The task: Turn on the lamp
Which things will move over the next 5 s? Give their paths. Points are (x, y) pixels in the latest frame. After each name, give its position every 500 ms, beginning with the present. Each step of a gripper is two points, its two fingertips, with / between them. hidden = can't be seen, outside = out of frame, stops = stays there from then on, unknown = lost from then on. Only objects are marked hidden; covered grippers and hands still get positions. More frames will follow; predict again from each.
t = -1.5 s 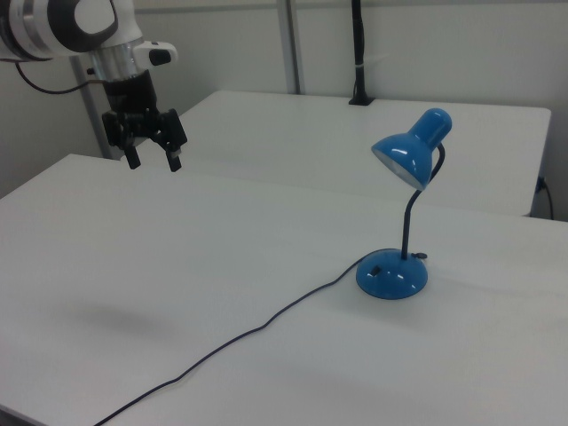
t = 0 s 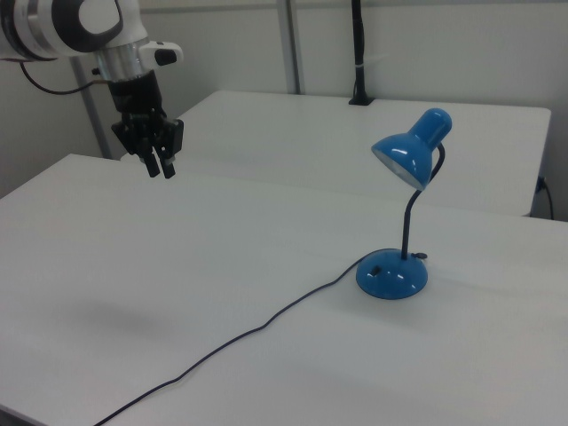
gripper: (172, 176)/(159, 175) (166, 176)/(166, 176) (181, 177)/(180, 177) (250, 205)/(250, 205) (318, 238)/(318, 238) (364, 249)/(364, 249) (376, 261)/(375, 260) (378, 263)/(377, 263) (382, 263)/(382, 263) (354, 245)/(354, 245) (250, 197)/(250, 197)

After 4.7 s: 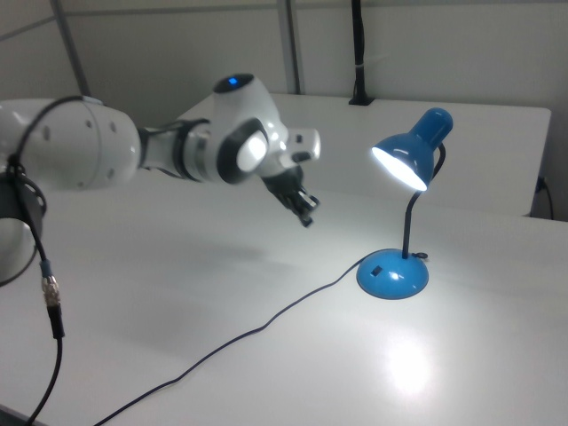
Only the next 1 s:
gripper: (313, 226)/(313, 226) (228, 190)/(226, 189) (186, 173)/(163, 172)

